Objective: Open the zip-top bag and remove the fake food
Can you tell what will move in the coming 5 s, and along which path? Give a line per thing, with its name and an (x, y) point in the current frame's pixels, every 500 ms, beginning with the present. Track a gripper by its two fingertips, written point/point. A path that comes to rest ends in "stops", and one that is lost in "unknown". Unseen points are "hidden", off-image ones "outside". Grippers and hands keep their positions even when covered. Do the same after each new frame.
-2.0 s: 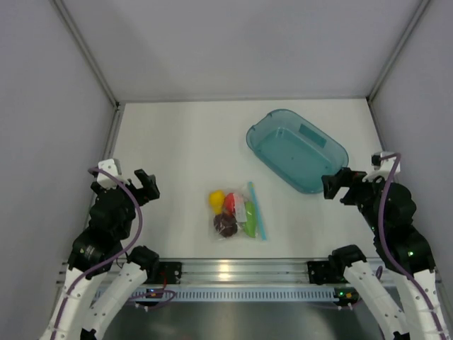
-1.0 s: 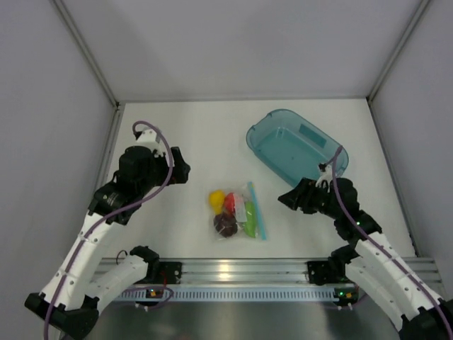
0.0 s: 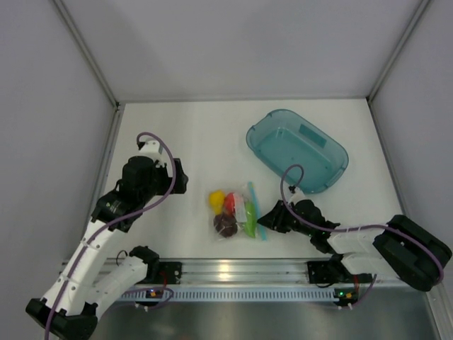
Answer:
clear zip-top bag with blue seal: (236, 212) (233, 212) (233, 205) (242, 194) (247, 199) (251, 202) (256, 203) (259, 203) (260, 205) (261, 208) (262, 212)
green toy gourd: (250, 219) (245, 219) (243, 212) (249, 198) (256, 203) (258, 207) (263, 209) (268, 208) (273, 209) (277, 211) (277, 215)
red toy tomato: (234, 203) (231, 203) (229, 198) (235, 189) (239, 197) (242, 203) (249, 203) (251, 204) (254, 206) (256, 208) (254, 213)
yellow toy pear: (217, 200) (215, 199) (214, 195) (224, 190) (230, 197) (233, 203) (242, 203) (243, 201) (242, 205) (240, 209) (239, 214)
dark purple toy fruit: (225, 225) (222, 225) (222, 219) (236, 211) (244, 218) (253, 221) (265, 220) (265, 221) (267, 220) (269, 219) (265, 223)
robot's left gripper: (161, 178)/(186, 178) (161, 179)/(186, 179) (161, 179)/(187, 179) (172, 174)/(196, 172) (196, 174)/(215, 175) (218, 170)/(231, 180) (227, 172)/(237, 186) (246, 187)/(246, 188) (246, 188)/(246, 188) (248, 197)/(248, 197) (248, 203)/(248, 203)
robot's right gripper: (258, 220)/(262, 221) (255, 223)/(255, 223) (255, 213)/(255, 213) (259, 192)/(259, 192) (265, 199)/(265, 199) (264, 201)/(265, 201) (266, 201)/(267, 201) (271, 203)/(272, 203) (273, 205)/(274, 204) (261, 206)/(271, 195) (254, 199)/(255, 199)

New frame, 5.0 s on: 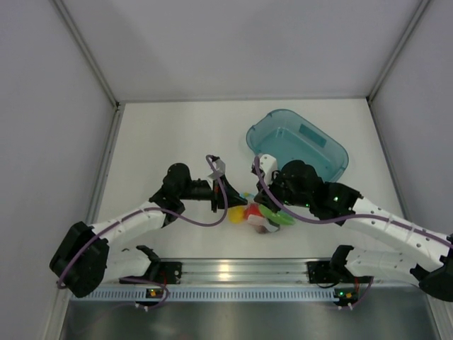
clear zip-top bag with blue seal: (262, 212) (267, 216) (268, 216) (263, 218) (261, 217) (262, 211) (260, 208) (256, 202) (245, 193) (238, 189) (243, 196)
green toy gourd: (277, 215) (277, 221) (277, 221) (272, 225) (271, 224) (273, 216) (272, 210) (266, 205) (255, 196) (247, 194) (251, 203)
red toy tomato: (254, 212) (255, 214) (256, 213) (251, 214) (251, 212) (252, 209) (253, 207) (247, 201) (235, 191) (228, 187) (235, 193)
yellow toy pear: (239, 214) (242, 214) (241, 211) (240, 209) (239, 207) (238, 207) (236, 208) (233, 201) (224, 190) (220, 184) (224, 186)
dark purple toy fruit: (265, 223) (267, 226) (266, 224) (262, 226) (261, 226) (260, 221) (261, 218) (255, 210) (246, 205) (239, 204) (240, 207)
robot's left gripper: (248, 202)/(248, 202) (247, 190)/(248, 206) (250, 198)/(250, 201) (250, 201)/(250, 201) (251, 197)/(251, 197) (251, 195)/(251, 195) (251, 195)/(251, 195) (246, 188)/(246, 188) (230, 172)/(230, 172) (220, 166)/(220, 166) (235, 175)/(235, 175)
robot's right gripper: (254, 199)/(255, 198) (257, 202)/(257, 202) (258, 202)/(258, 202) (254, 205)/(257, 199) (248, 197)/(251, 190) (248, 189)/(253, 181) (246, 188)/(249, 184) (246, 185)/(247, 184) (259, 190)/(260, 190) (265, 204)/(265, 203) (265, 214)/(269, 209)

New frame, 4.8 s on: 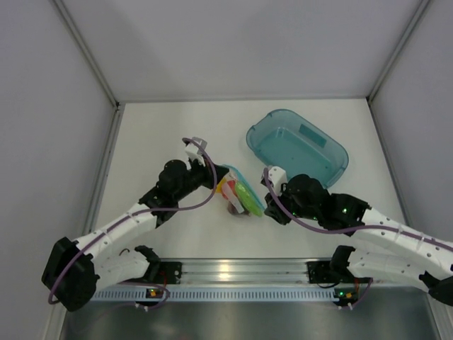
clear zip-top bag with blue seal: (241, 192) (248, 205) (249, 205) (251, 205) (251, 200) (252, 199) (252, 197) (252, 193) (254, 191) (255, 194) (253, 198)
green toy gourd: (248, 199) (256, 212) (257, 213) (259, 210) (258, 208) (253, 206) (252, 204) (253, 200) (257, 199) (260, 202) (260, 205)
red toy tomato: (231, 190) (243, 199) (243, 200) (241, 200) (245, 194) (254, 188) (254, 185) (251, 186) (252, 189) (254, 191) (256, 195)
yellow toy pear: (224, 186) hidden hidden hidden (246, 179) (254, 180) (254, 178) (252, 178) (251, 180) hidden hidden
dark purple toy fruit: (239, 205) (243, 211) (243, 211) (243, 211) (244, 209) (248, 208) (247, 207) (246, 207) (246, 208) (245, 211) (246, 213)
robot's left gripper: (228, 169)/(228, 169) (243, 187)/(243, 187) (244, 188)/(244, 188) (244, 189)/(244, 189) (250, 175)/(250, 175) (236, 160)/(250, 166) (238, 172)/(254, 180) (238, 179)/(238, 179) (236, 176)/(236, 176) (249, 179)/(249, 179) (254, 181)/(254, 181)
robot's right gripper: (265, 212)/(267, 209) (268, 204)/(274, 198) (256, 202)/(266, 194) (255, 199)/(260, 195) (259, 193)/(259, 193) (261, 188)/(261, 188) (258, 185)/(259, 185) (262, 184)/(262, 184) (280, 188)/(281, 188) (272, 187)/(276, 186) (266, 193)/(277, 194)

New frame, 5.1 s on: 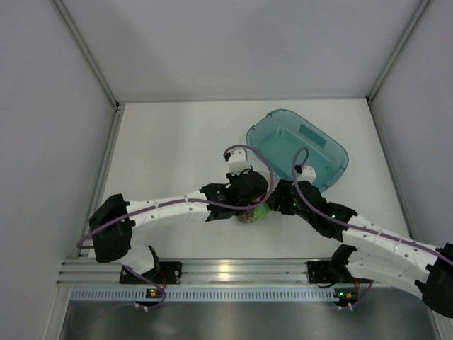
clear zip-top bag with blue seal: (253, 198) (252, 206) (245, 211) (240, 212) (246, 207) (250, 204) (246, 199) (248, 190) (248, 192) (248, 193) (248, 195)
green toy gourd: (260, 206) (258, 212) (254, 219) (252, 217) (262, 205) (280, 181) (300, 170) (311, 164) hidden (309, 163) (309, 163)
red toy tomato: (256, 196) hidden hidden hidden (243, 203) (246, 203) (248, 198) (250, 190) (249, 193) (250, 196) (248, 198)
yellow toy pear: hidden hidden (227, 200) (219, 199) hidden hidden (251, 183) (247, 179) (246, 181) hidden hidden
dark purple toy fruit: (246, 213) hidden hidden hidden (240, 226) (241, 226) (235, 213) (237, 206) (237, 209) stops
robot's left gripper: (254, 181)/(254, 181) (255, 189)/(255, 189) (249, 202)/(249, 202) (243, 204)/(243, 204) (242, 199)/(242, 199) (241, 194)/(241, 194) (239, 186)/(239, 186) (241, 174)/(241, 174) (243, 176)/(243, 176) (247, 180)/(247, 180) (247, 181)/(247, 181)
robot's right gripper: (266, 198)/(278, 199) (259, 201)/(272, 206) (250, 207)/(263, 212) (247, 206)/(255, 208) (263, 194)/(272, 195) (285, 160)/(296, 162) (313, 145)/(324, 149) (302, 143)/(314, 146) (262, 172)/(266, 172) (255, 188)/(257, 188) (247, 187)/(249, 186)

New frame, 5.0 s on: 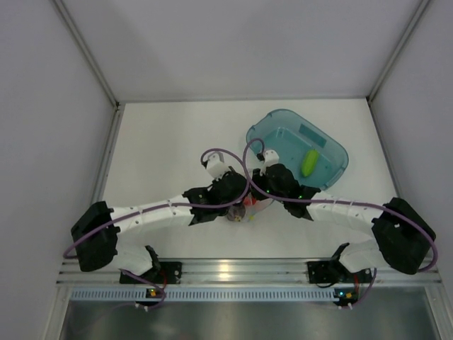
clear zip-top bag with blue seal: (248, 195) (242, 198) (239, 197) (239, 197) (238, 197) (238, 199) (237, 200) (236, 199) (239, 199) (241, 200) (243, 201)
dark purple toy fruit: (236, 212) (230, 212) (227, 212) (227, 212) (225, 211) (225, 210) (226, 211) (224, 210) (230, 211) (234, 212) (236, 213)
robot's right gripper: (247, 187)/(249, 187) (244, 191)/(246, 190) (243, 197)/(245, 195) (243, 197)/(246, 196) (244, 199)/(247, 197) (244, 202)/(247, 200) (242, 203)/(253, 197) (237, 200)/(251, 194) (238, 195)/(251, 189) (243, 200)/(257, 193) (245, 198)/(258, 192)

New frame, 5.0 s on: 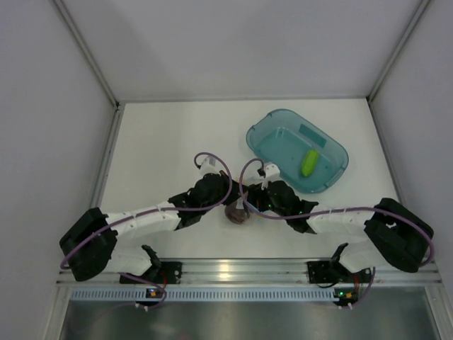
clear zip-top bag with blue seal: (243, 200) (242, 202) (241, 200) (239, 194) (246, 188) (249, 188) (250, 192) (255, 194) (258, 197) stops
green toy gourd: (309, 163) (309, 163) hidden (316, 166) hidden (319, 165) stops
red toy tomato: hidden (258, 191) hidden (287, 161) (270, 148) stops
yellow toy pear: (236, 188) (236, 187) (230, 186) (237, 188) (246, 182) (248, 183) (247, 188) (250, 187) (258, 192) (262, 200) (263, 202)
dark purple toy fruit: (236, 213) (231, 213) (223, 212) (225, 210) (235, 203) (239, 204) (239, 209) (255, 210) (264, 213) stops
robot's left gripper: (247, 188)/(247, 188) (246, 190)/(246, 190) (237, 189)/(237, 189) (236, 181)/(236, 181) (241, 172)/(241, 172) (243, 173)/(243, 173) (250, 175)/(250, 175) (244, 179)/(244, 179) (239, 186)/(239, 186) (235, 190)/(235, 190) (236, 194)/(236, 194)
robot's right gripper: (245, 198)/(258, 193) (253, 193)/(266, 187) (282, 151)/(298, 151) (288, 149)/(312, 151) (277, 155)/(289, 155) (253, 179)/(261, 177) (251, 180)/(256, 181) (260, 182)/(265, 183) (263, 182)/(269, 181) (252, 191)/(264, 188) (249, 194)/(265, 189)

